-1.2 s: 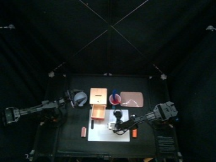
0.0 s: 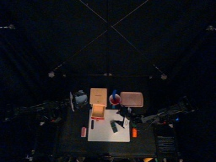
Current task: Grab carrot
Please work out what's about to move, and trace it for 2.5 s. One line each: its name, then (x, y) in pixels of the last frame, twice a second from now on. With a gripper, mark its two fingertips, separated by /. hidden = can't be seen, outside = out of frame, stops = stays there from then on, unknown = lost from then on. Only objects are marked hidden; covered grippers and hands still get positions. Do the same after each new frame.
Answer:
robot's right gripper: (115, 121)/(117, 113) (115, 119)/(116, 111) (115, 118)/(116, 111) (119, 120)/(122, 113) (128, 130)/(134, 127) (130, 131)/(137, 130)

